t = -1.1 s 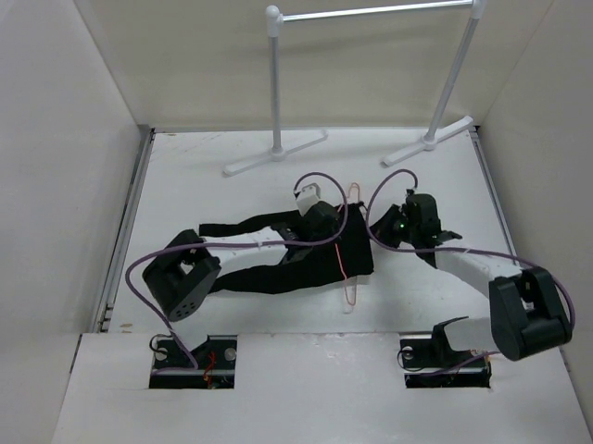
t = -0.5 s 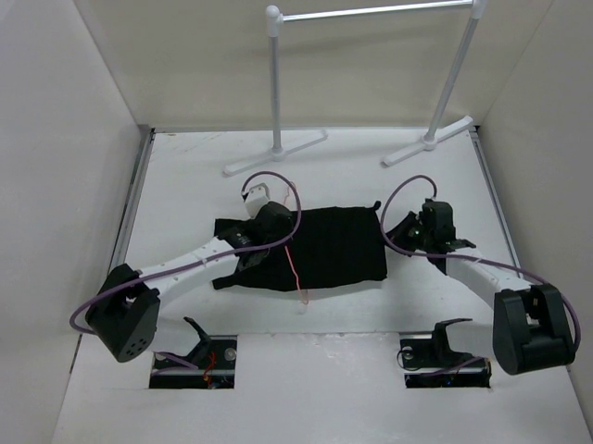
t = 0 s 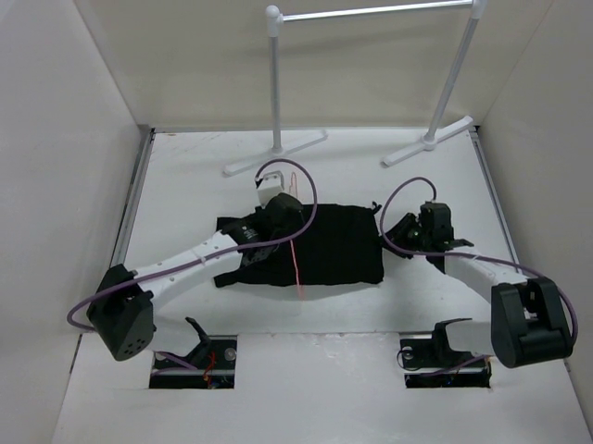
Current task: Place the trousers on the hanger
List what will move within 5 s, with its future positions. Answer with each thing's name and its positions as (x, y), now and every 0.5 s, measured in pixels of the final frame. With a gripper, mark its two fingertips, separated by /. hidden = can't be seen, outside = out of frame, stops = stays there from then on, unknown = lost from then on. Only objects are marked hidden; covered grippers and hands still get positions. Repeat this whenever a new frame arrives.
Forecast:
black trousers: (305, 245) (314, 219) (324, 202) (332, 211) (340, 187) (365, 140) (380, 116) (386, 117) (391, 119) stops
pink wire hanger: (294, 232) (312, 193) (329, 165) (339, 176) (349, 152) (373, 92) (390, 66) (397, 67) (403, 70) stops
robot's left gripper: (288, 222)/(291, 222) (306, 157)/(309, 157) (335, 150)/(338, 151) (342, 159)/(346, 159) (306, 130)/(331, 128) (251, 146)/(272, 138) (246, 174)/(266, 165) (247, 173)/(266, 163) (244, 172)/(263, 162) (241, 176)/(273, 159) (270, 216)/(302, 207)
robot's right gripper: (377, 239)/(381, 244) (389, 188)/(402, 196) (330, 185)/(342, 183) (315, 204)/(316, 204) (325, 184)/(325, 184) (349, 102)/(349, 102) (365, 77)/(365, 77) (372, 83)/(372, 83) (371, 74)/(383, 93) (402, 93)/(420, 111) (394, 218)/(416, 235)

